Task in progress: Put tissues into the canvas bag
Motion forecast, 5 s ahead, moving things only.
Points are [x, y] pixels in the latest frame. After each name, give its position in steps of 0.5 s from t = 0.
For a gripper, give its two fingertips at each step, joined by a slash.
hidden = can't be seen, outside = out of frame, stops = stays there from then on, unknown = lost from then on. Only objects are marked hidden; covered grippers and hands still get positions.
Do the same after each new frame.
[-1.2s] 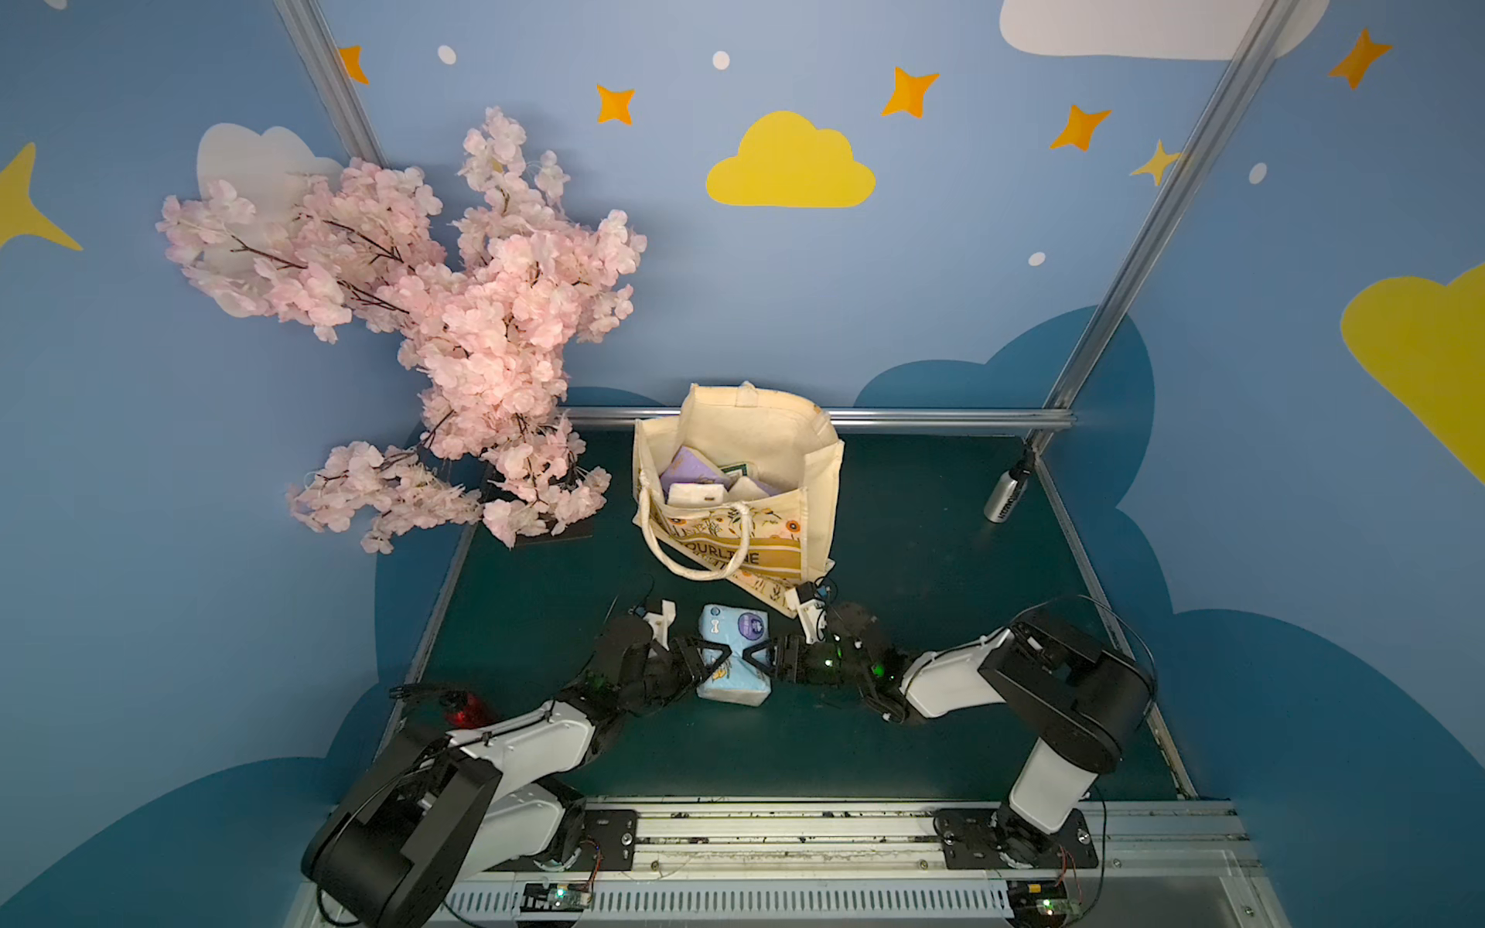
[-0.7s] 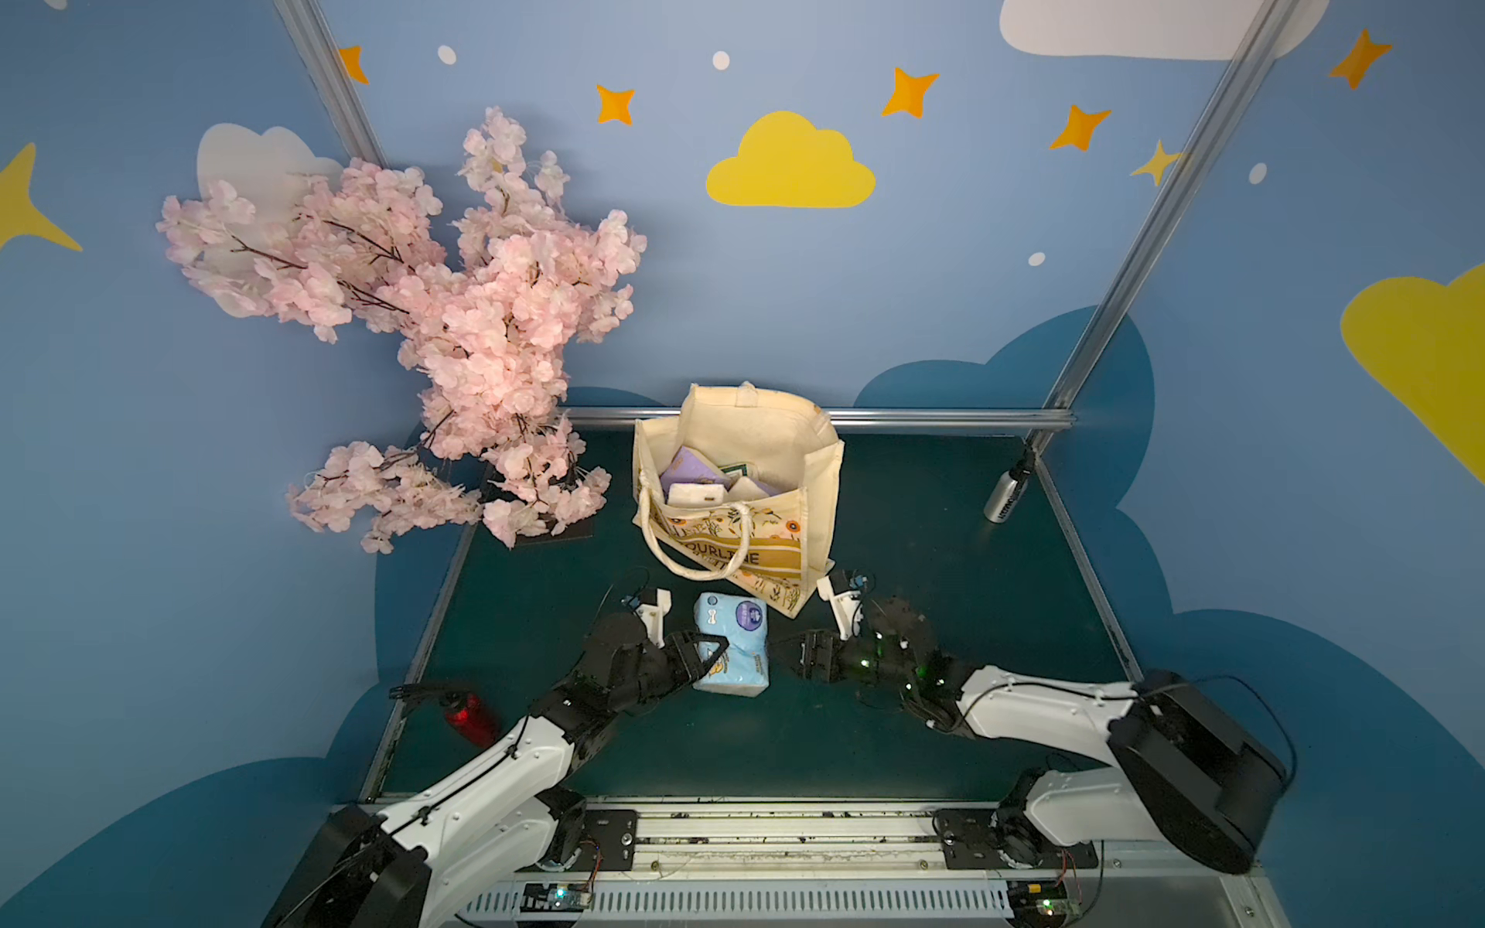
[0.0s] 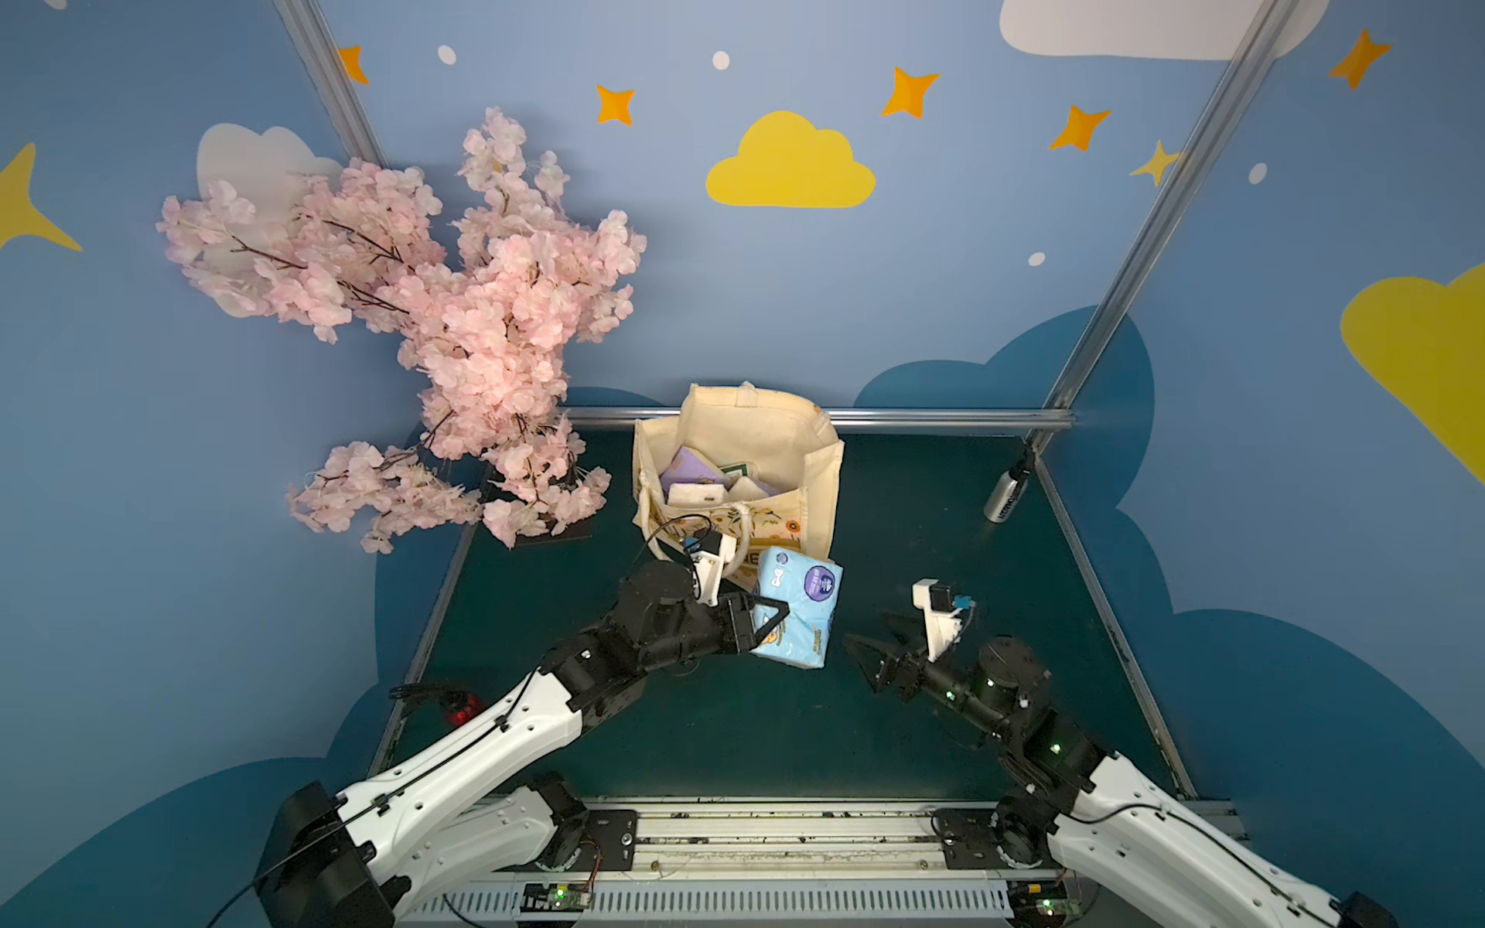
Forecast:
light blue tissue pack: [796, 608] [761, 473] [712, 425] [719, 430] [717, 451] stops
left gripper: [789, 608]/[782, 624] [756, 478]/[749, 496] [710, 427]/[705, 445] [719, 428]/[714, 446] [726, 439]/[719, 457] [724, 437]/[717, 461] [726, 452]/[719, 481] [698, 505]/[695, 535] [652, 562]/[655, 592] [627, 585]/[633, 615] [608, 575]/[614, 601]
right gripper: [845, 640]/[884, 619] [854, 640]/[893, 617] [842, 631]/[884, 610] [841, 625]/[885, 604] [845, 621]/[888, 600] [849, 619]/[892, 599] [860, 619]/[902, 600] [894, 623]/[918, 601] [931, 623]/[936, 599] [941, 613]/[948, 592] [935, 592]/[940, 569]

